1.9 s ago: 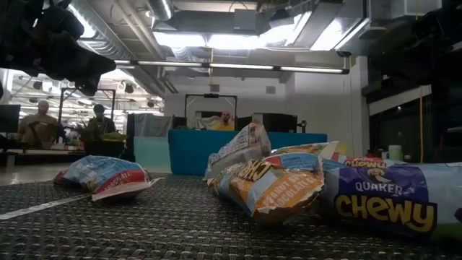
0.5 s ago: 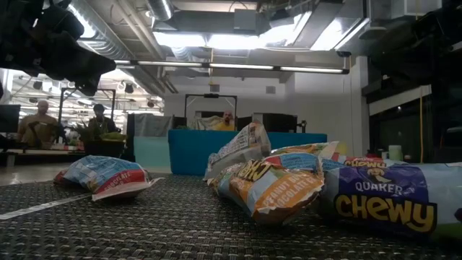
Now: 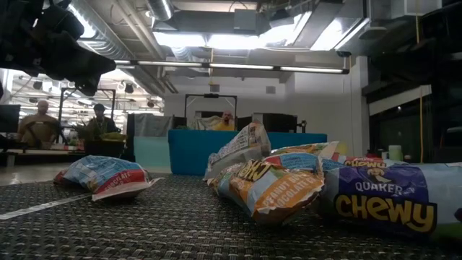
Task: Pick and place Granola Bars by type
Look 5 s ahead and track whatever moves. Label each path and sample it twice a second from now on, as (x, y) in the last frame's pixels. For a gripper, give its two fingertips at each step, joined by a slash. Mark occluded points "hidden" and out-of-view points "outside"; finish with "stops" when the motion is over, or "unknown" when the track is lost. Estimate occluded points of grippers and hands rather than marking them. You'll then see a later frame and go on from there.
robot's left gripper: (114, 67)/(113, 66) (114, 67)/(113, 66) (115, 67)/(114, 67) (128, 49)/(127, 48) (124, 1)/outside outside (142, 14)/(139, 7) (134, 59)/(116, 31) (108, 126)/(66, 106) (121, 157)/(78, 154) (105, 187)/(56, 190)
robot's right gripper: (372, 59)/(370, 59) (371, 51)/(369, 51) (370, 48)/(368, 50) (371, 32)/(370, 34) (366, 11)/(364, 12) outside outside outside outside stops

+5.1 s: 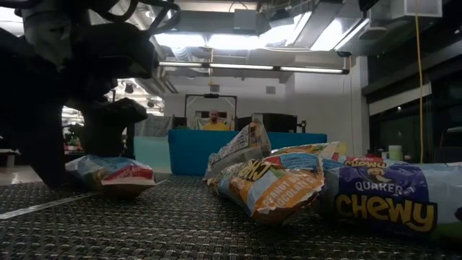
blue and red chocolate chip granola bar: (107, 177) (99, 176) (154, 35) (171, 18) (180, 31) (186, 52) (186, 102) (187, 133) hidden hidden hidden
robot's left gripper: (105, 187)/(59, 189) (97, 187)/(75, 187) (177, 34)/(173, 27) (200, 11)/(200, 4) (198, 46)/(200, 42) (183, 50)/(186, 48) (179, 102)/(181, 102) (177, 145)/(179, 145) (180, 146)/(182, 146) (179, 145)/(183, 145) (192, 111)/(196, 110)

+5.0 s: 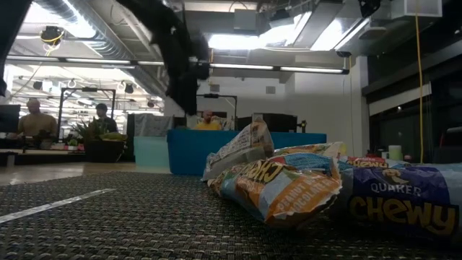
granola bar with grey-white wrapper back: (240, 152) (240, 152) (240, 152) (240, 152) (240, 152) (240, 152) (240, 152) (240, 152) (239, 152) (234, 152) (239, 88)
robot's left gripper: (192, 111)/(196, 110) (212, 43)/(212, 37) outside outside (245, 8)/outside (241, 89)/(229, 81) (225, 119)/(207, 114) (227, 146)/(209, 150) (228, 170)/(213, 177) (225, 171)/(217, 175) (220, 123)/(218, 123)

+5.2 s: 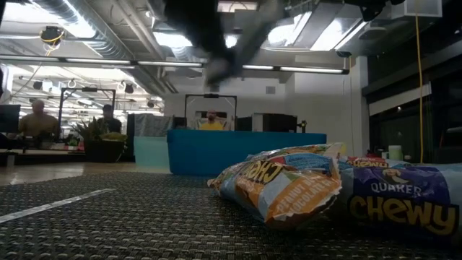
robot's left gripper: (233, 55)/(233, 52) outside outside outside outside outside outside outside outside outside outside

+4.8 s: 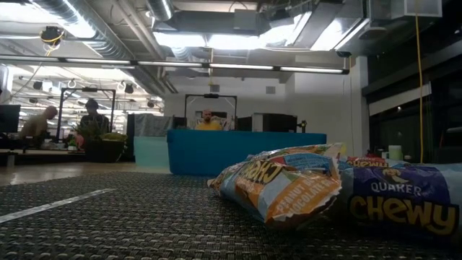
granola bar with grey-white wrapper back: hidden (288, 32) (295, 44) (306, 63) (310, 87) (303, 115) (298, 129) hidden hidden hidden hidden
robot's right gripper: outside outside (286, 33)/(285, 35) (296, 55)/(295, 56) (297, 81)/(297, 81) (289, 112)/(289, 112) (285, 130)/(285, 130) (286, 147)/(286, 147) (290, 156)/(290, 156) (291, 156)/(291, 156) (287, 130)/(288, 131)

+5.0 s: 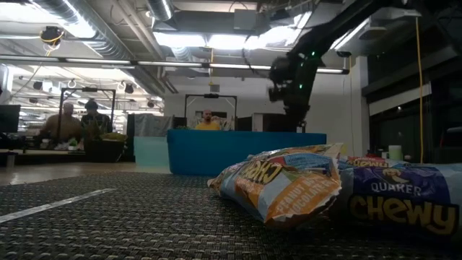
robot's left gripper: outside outside outside outside outside (243, 75)/(239, 66) (258, 132)/(247, 137) (263, 160)/(250, 168) (266, 159)/(255, 166) (264, 173)/(256, 178) (263, 172)/(260, 174)
robot's right gripper: (287, 130)/(288, 131) (284, 82)/(285, 83) (289, 38)/(289, 42) outside/(317, 0) outside outside outside outside stops

